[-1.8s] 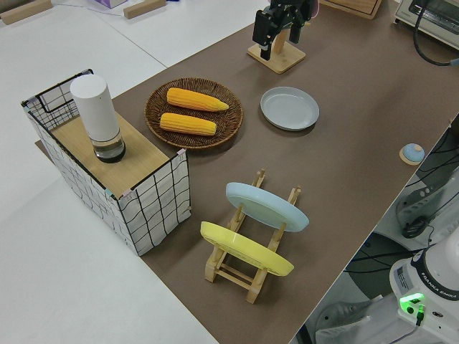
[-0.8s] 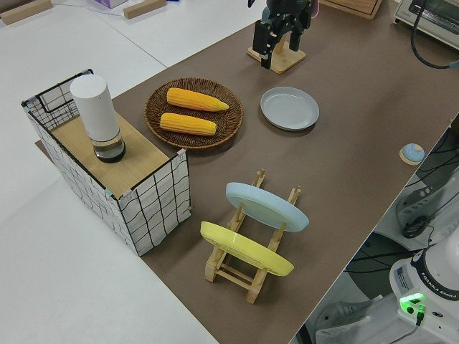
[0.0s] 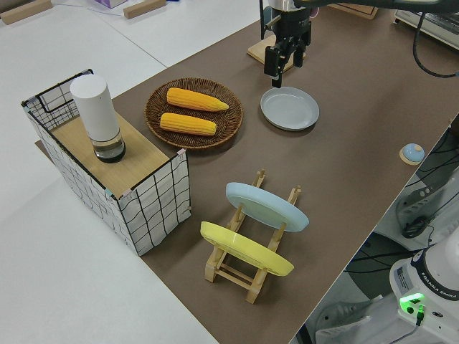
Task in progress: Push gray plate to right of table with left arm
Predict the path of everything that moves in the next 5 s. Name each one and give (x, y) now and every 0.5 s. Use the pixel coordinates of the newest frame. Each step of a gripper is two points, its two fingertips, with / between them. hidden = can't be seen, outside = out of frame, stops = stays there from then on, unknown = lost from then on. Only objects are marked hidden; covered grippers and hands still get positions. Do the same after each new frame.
gray plate: (290, 108) (290, 108) (290, 108) (290, 108) (290, 108) (290, 108) (291, 107) (291, 107) (293, 105) (305, 100) (316, 96)
black robot gripper: (277, 86)/(298, 66) (277, 99)/(295, 78) (281, 107)/(297, 87) (286, 113)/(301, 94) (284, 127)/(298, 107) (284, 130)/(295, 114) (286, 130)/(293, 119) (287, 130)/(290, 124) (288, 128)/(290, 124) (299, 122)/(301, 119) (311, 117)/(313, 114)

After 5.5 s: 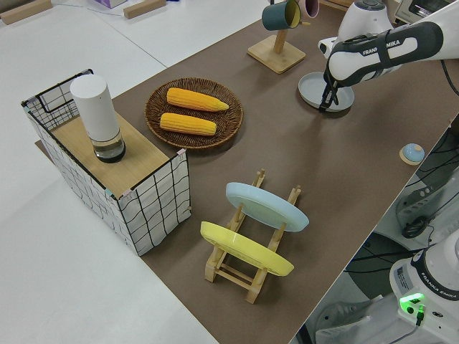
gray plate: (326, 92) (345, 85) (359, 80) (368, 75) (374, 72) (379, 69) (382, 67) stops
black robot gripper: (321, 112)/(323, 109) (342, 104)/(345, 101) (359, 98)/(361, 95) (369, 93)/(372, 90) (377, 90)/(379, 87) (382, 87)/(385, 84) (384, 87)/(393, 79) (384, 83)/(396, 73) (379, 75)/(391, 65) (374, 67)/(385, 57) (363, 54)/(374, 44)

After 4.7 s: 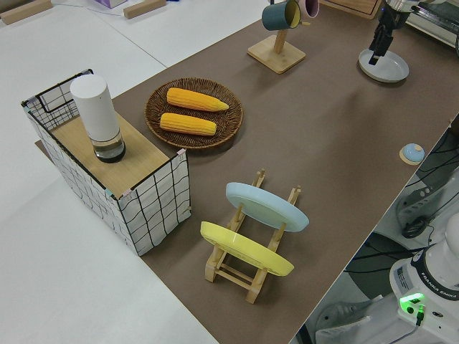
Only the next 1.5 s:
black robot gripper: (372, 64)/(383, 54) (359, 50)/(370, 39) (333, 45)/(348, 33) (303, 44)/(325, 32)

